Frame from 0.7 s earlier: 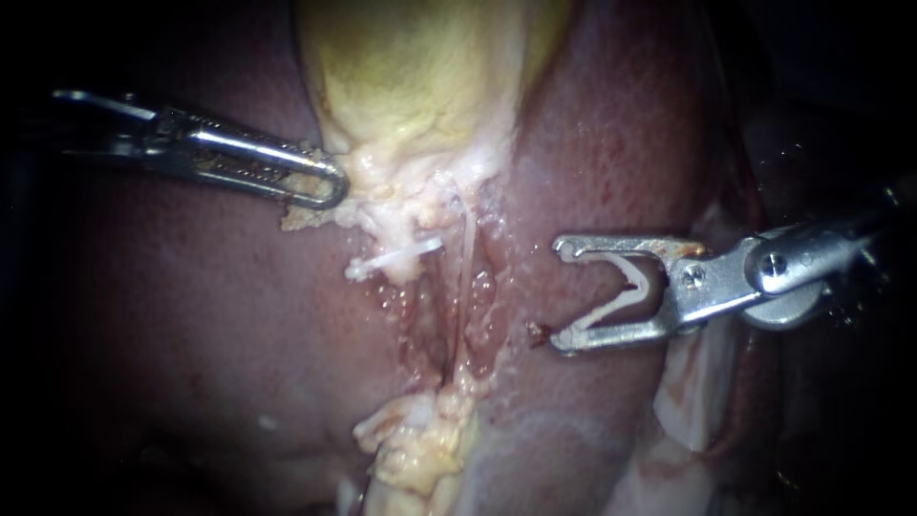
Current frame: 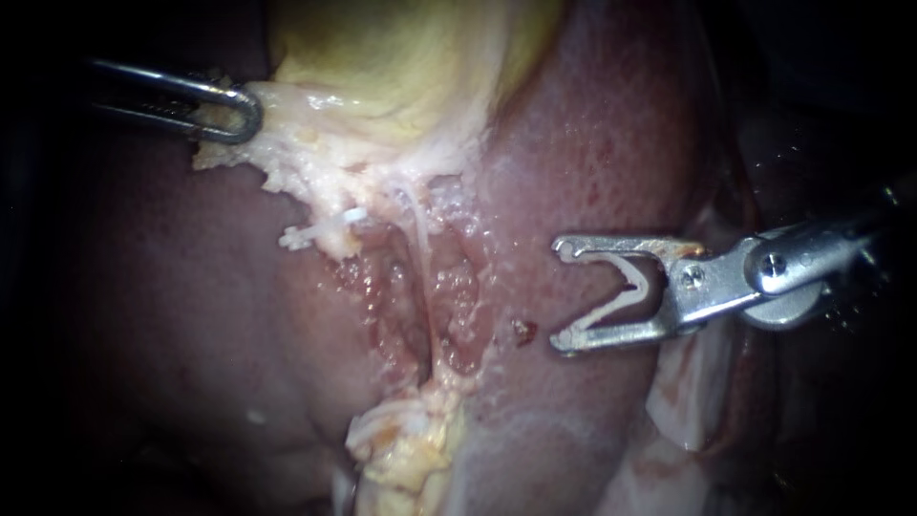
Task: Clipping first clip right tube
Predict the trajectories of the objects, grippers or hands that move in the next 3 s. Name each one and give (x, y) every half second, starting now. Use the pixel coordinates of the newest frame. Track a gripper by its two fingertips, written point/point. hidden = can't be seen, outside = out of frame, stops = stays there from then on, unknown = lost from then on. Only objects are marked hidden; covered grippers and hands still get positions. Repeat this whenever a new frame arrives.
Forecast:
white surgical clip: (605, 291) (561, 332) (506, 343) (453, 342) (438, 366) (444, 380) (444, 370)
right gripper: (555, 245)/(552, 341) (508, 294)/(511, 381) (455, 313)/(457, 389) (404, 316)/(404, 384) (385, 339)/(387, 410) (385, 358)/(387, 417) (388, 363)/(388, 384)

